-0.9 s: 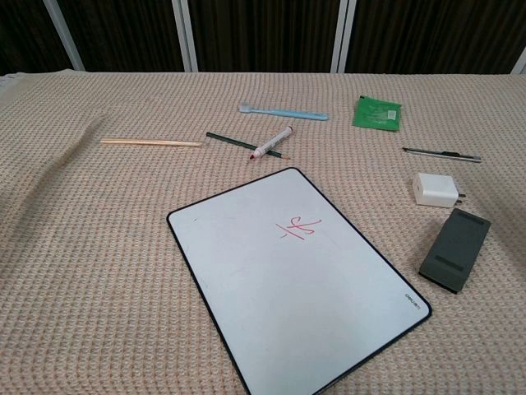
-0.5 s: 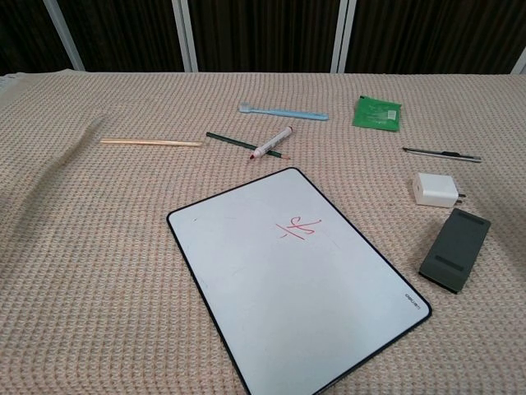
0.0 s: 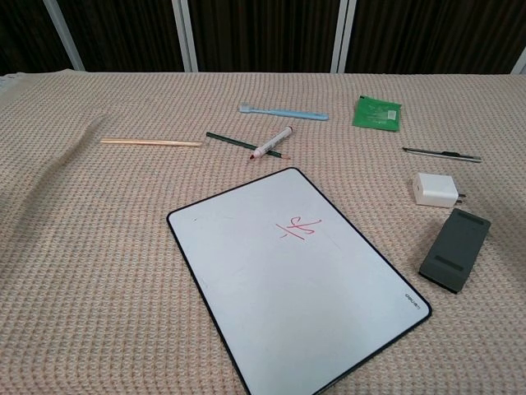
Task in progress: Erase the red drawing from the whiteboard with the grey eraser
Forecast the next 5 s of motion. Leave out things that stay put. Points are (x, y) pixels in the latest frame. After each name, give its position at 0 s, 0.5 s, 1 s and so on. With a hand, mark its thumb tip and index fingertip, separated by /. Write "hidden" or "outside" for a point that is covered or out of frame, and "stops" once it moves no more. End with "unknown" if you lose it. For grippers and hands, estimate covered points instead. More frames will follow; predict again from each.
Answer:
grey eraser: (455, 250) (455, 250) (455, 250) (455, 250) (455, 250) (453, 248) (443, 235) (399, 196) (321, 193) (276, 204) (274, 212)
right robot hand: outside outside (524, 243)/(450, 174) (515, 255)/(442, 201) (499, 267)/(431, 232) (480, 259)/(423, 232) (465, 244)/(421, 221) (415, 205)/(383, 181) (334, 201)/(308, 176) (285, 212)/(261, 187) (283, 220)/(258, 196)

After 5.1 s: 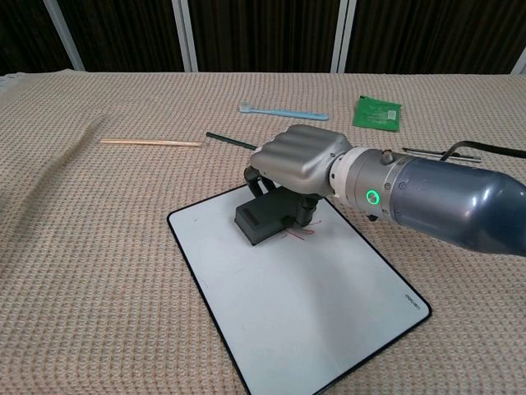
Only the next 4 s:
grey eraser: (275, 214) (321, 231) (319, 223) (324, 200) (378, 165) (464, 171) (484, 213) (479, 223) (477, 228)
right robot hand: (284, 221)/(260, 197) (332, 240)/(305, 215) (329, 232)/(302, 208) (333, 209)/(308, 185) (387, 175)/(362, 149) (474, 183)/(449, 155) (499, 226)/(466, 188) (510, 229)/(456, 158) outside

